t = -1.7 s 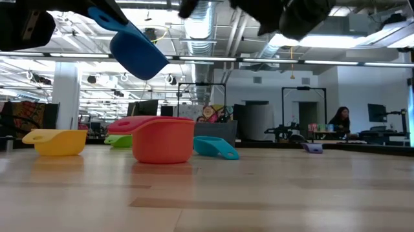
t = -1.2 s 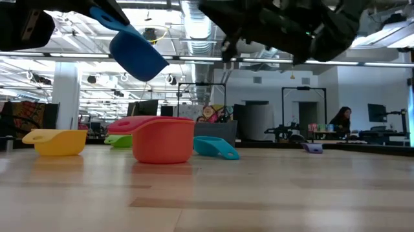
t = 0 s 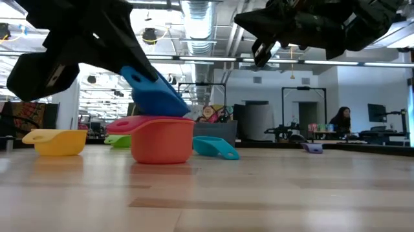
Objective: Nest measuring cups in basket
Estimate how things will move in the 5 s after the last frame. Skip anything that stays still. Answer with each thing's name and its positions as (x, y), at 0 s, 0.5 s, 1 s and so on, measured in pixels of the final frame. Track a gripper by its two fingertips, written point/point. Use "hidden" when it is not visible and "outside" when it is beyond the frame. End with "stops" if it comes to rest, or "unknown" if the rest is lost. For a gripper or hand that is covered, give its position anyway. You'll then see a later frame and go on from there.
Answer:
blue measuring cup: (157, 98) (160, 104) (161, 114) (159, 130) stops
robot's left gripper: (160, 73)/(160, 73) (164, 83)/(164, 83) (153, 93)/(162, 81) (129, 89)/(141, 75) (114, 89)/(125, 76) (100, 97)/(109, 86) (93, 97)/(102, 86) (87, 101)/(96, 90) (79, 110)/(87, 101) (74, 112)/(82, 104) (75, 112)/(83, 103)
robot's right gripper: (235, 18)/(235, 19) (236, 19)/(235, 20) (235, 20)/(235, 22) (234, 22)/(234, 23) (226, 29)/(226, 30) (207, 52)/(207, 53) (208, 58)/(208, 60) (216, 73)/(216, 74) (209, 101)/(209, 103) (182, 119)/(182, 120) (175, 114)/(175, 115)

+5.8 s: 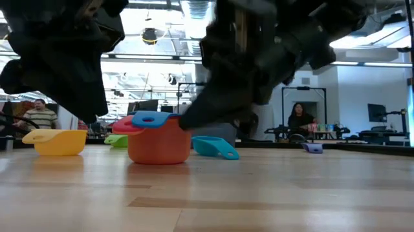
robot's left gripper: (94, 119)/(102, 112) (111, 120)/(119, 113) (99, 118)/(107, 111) (97, 86)/(103, 78) (114, 46)/(119, 36) (104, 41)/(107, 32) (93, 51)/(97, 45) (114, 53)/(119, 48) (123, 62)/(130, 58) (109, 86)/(119, 84) (108, 104)/(119, 102)
robot's right gripper: (179, 122)/(179, 124) (162, 118)/(162, 119) (165, 120)/(165, 121) (163, 35)/(164, 36) outside outside outside outside (237, 8)/(237, 11) (230, 17)/(230, 21) (225, 37)/(230, 51)

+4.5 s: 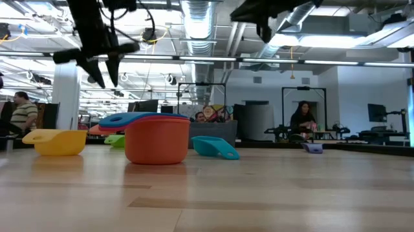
robot's left gripper: (109, 86)/(119, 84) (108, 104)/(119, 102) (106, 127)/(118, 126) (110, 135)/(121, 134) (108, 134)/(120, 134) (107, 134)/(119, 134) (107, 136)/(119, 136) (98, 117)/(111, 115) (78, 115)/(90, 114) (46, 125)/(58, 125) (39, 141)/(49, 141)
robot's right gripper: (230, 17)/(230, 21) (225, 37)/(230, 51) (231, 43)/(235, 56) (235, 47)/(239, 60) (237, 49)/(241, 61) (238, 50)/(241, 61) (238, 50)/(242, 62) (238, 49)/(241, 60) (235, 43)/(238, 56) stops

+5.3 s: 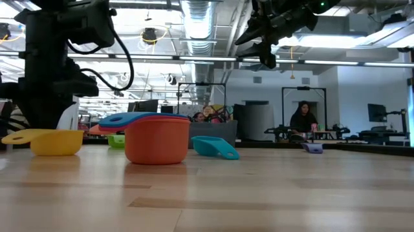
yellow measuring cup: (50, 141) (92, 112) (135, 83) (158, 77) (153, 96) (149, 110) (146, 121) (146, 124) stops
robot's left gripper: (45, 141)/(46, 141) (90, 100)/(91, 100) (141, 74)/(141, 74) (151, 85)/(151, 85) (149, 102)/(149, 102) (151, 102)/(152, 102) (147, 102)/(152, 101) (149, 44)/(154, 41) (112, 24)/(119, 19) (87, 25)/(96, 20) (81, 27)/(91, 22)
robot's right gripper: (234, 44)/(237, 56) (241, 32)/(243, 45) (257, 26)/(258, 39) (258, 25)/(259, 37) (259, 25)/(260, 38) (258, 24)/(259, 37) (255, 19)/(256, 33) (224, 2)/(223, 17) (166, 8)/(170, 23) (116, 22)/(124, 35) (102, 55)/(111, 65)

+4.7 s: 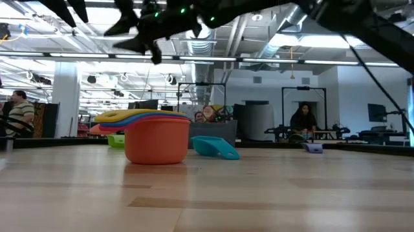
robot's left gripper: (82, 26)/(91, 22) (82, 27)/(92, 23) (82, 28)/(93, 24) (82, 29)/(92, 25) (81, 29)/(91, 25) (83, 29)/(94, 25) (86, 28)/(95, 25) (87, 28)/(96, 24) (87, 27)/(97, 24) (91, 28)/(101, 25) (93, 29)/(103, 27)
robot's right gripper: (107, 34)/(116, 46) (104, 68)/(115, 79) (116, 102)/(131, 112) (120, 113)/(135, 122) (117, 122)/(134, 129) (107, 135)/(125, 142) (113, 130)/(129, 140) (110, 136)/(124, 147) (113, 128)/(125, 134) (121, 120)/(128, 120) (123, 116)/(129, 115)

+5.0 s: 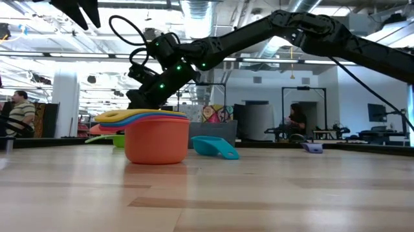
green measuring cup: (117, 140) (117, 140) (117, 140) (117, 140) (117, 140) (117, 140) (117, 140) (117, 140) (117, 140) (118, 140) (127, 117)
robot's left gripper: (93, 29)/(103, 27) (96, 29)/(106, 26) (113, 22)/(122, 17) (128, 13)/(136, 6) (135, 28)/(142, 23) (145, 74)/(153, 72) (125, 115)/(134, 113) (114, 127)/(123, 126) (114, 140)/(121, 140) (119, 139)/(120, 139) (127, 115)/(127, 115)
robot's right gripper: (123, 116)/(129, 115) (128, 68)/(131, 71) (142, 44)/(142, 46) (155, 80)/(155, 81) (198, 29)/(198, 30) (238, 11)/(238, 12) (244, 34)/(244, 35) (236, 47)/(237, 51) (235, 44)/(236, 49) (234, 45)/(235, 50) (231, 40)/(232, 46)

